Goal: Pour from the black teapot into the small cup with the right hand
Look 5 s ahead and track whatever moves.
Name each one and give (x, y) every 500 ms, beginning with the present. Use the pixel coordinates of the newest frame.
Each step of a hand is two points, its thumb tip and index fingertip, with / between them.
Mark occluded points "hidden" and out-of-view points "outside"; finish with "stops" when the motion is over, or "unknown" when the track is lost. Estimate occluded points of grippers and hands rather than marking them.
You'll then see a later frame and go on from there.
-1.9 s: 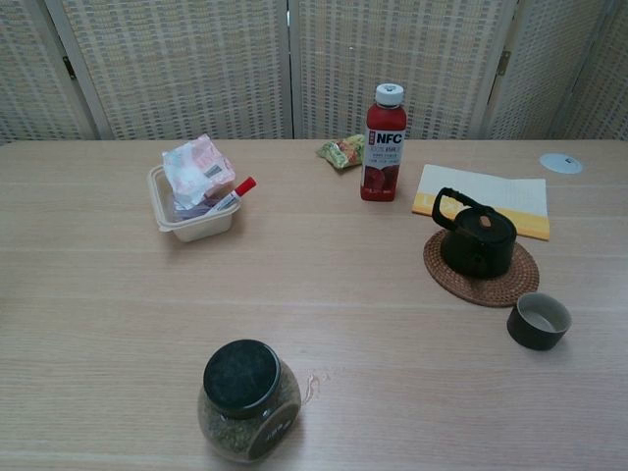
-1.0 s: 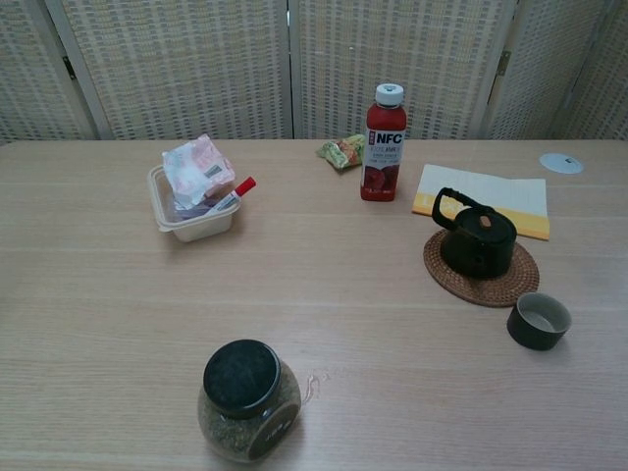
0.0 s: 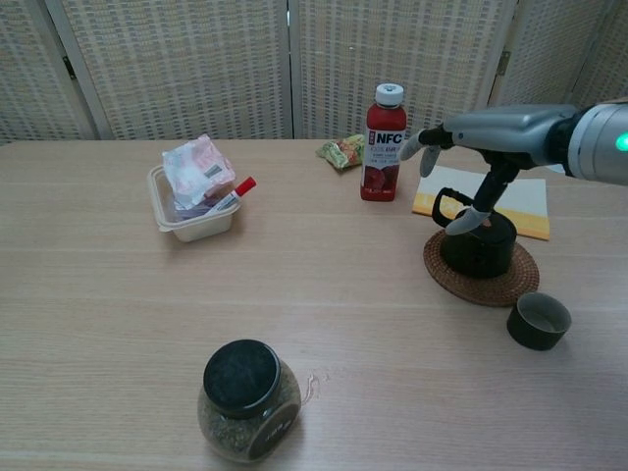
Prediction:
black teapot: (476, 238) (476, 238) (476, 238) (476, 238) (479, 240) (485, 242) (488, 242) (488, 242) (488, 242) (485, 249) (483, 253)
right robot hand: (447, 232)/(424, 175) (426, 252)/(408, 201) (436, 258)/(419, 208) (435, 253)/(428, 215) (456, 241)/(453, 204) (506, 235)/(499, 197) (560, 239)/(529, 196) (589, 227)/(555, 186) (580, 243)/(550, 205) (578, 269)/(546, 226) (592, 263)/(553, 219)

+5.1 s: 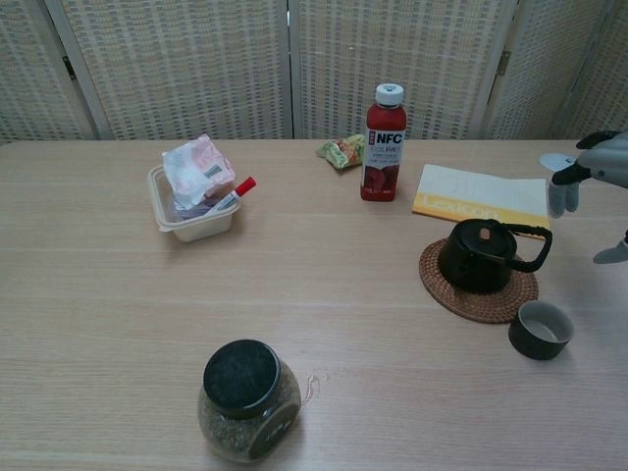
black teapot: (483, 254) (483, 254) (483, 254) (483, 254) (484, 256) (486, 258) (489, 259) (490, 260) stops
right robot hand: (596, 260)/(555, 216) (565, 292)/(515, 247) (560, 301)/(513, 257) (562, 305)/(517, 264) (563, 308)/(521, 269) (566, 311)/(526, 277) (568, 311)/(536, 282) (542, 314)/(544, 283) (531, 314)/(559, 283) (519, 309)/(553, 275) (495, 297)/(526, 261)

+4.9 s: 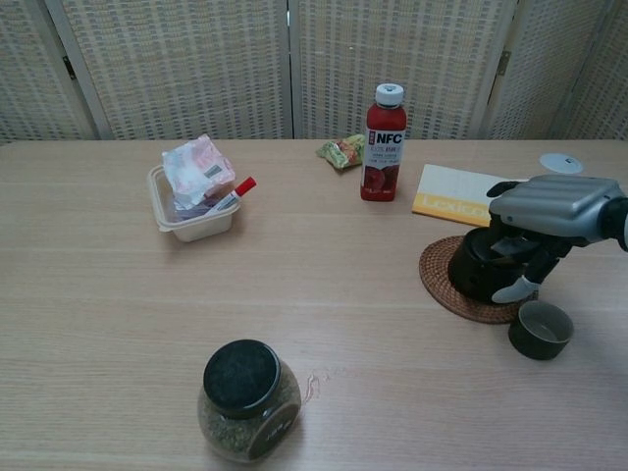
black teapot: (492, 264) (490, 263) (509, 269) (504, 249) (501, 226) (509, 222) (520, 225) (537, 231) (572, 240) (594, 245) (584, 246)
right robot hand: (495, 298)/(527, 263) (496, 289)/(522, 251) (490, 267)/(514, 229) (473, 240)/(502, 204) (470, 204)/(504, 173) (472, 186)/(508, 166) (484, 188)/(514, 171) (501, 195)/(526, 179) (535, 210)/(558, 192) (557, 229)/(579, 210) (546, 245)/(565, 226)

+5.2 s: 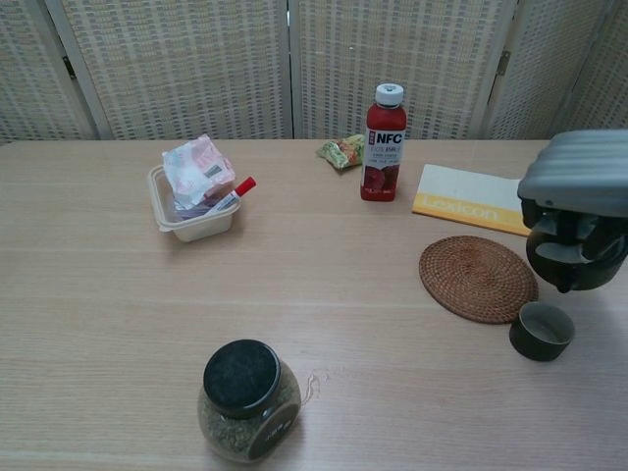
black teapot: (577, 246) (568, 243) (566, 240) (570, 236) (572, 236) (574, 243) (578, 257) (564, 242) (520, 239) (491, 250) (479, 252)
right robot hand: (538, 250)/(555, 232) (530, 255)/(547, 238) (530, 258)/(547, 242) (535, 256)/(551, 242) (537, 257)/(554, 243) (538, 260)/(556, 245) (540, 256)/(560, 237) (523, 214)/(548, 196) (484, 205)/(509, 189) (458, 219)/(483, 204) (456, 240)/(475, 210)

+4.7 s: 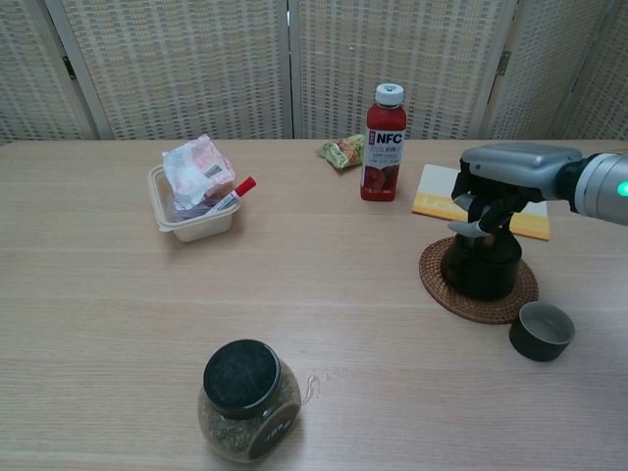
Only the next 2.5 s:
black teapot: (482, 255) (477, 250) (474, 250) (471, 250) stops
right robot hand: (449, 226)/(475, 209) (460, 249)/(476, 211) (463, 254)/(481, 224) (464, 257)/(479, 233) (467, 256)/(460, 215) (472, 252)/(442, 184)

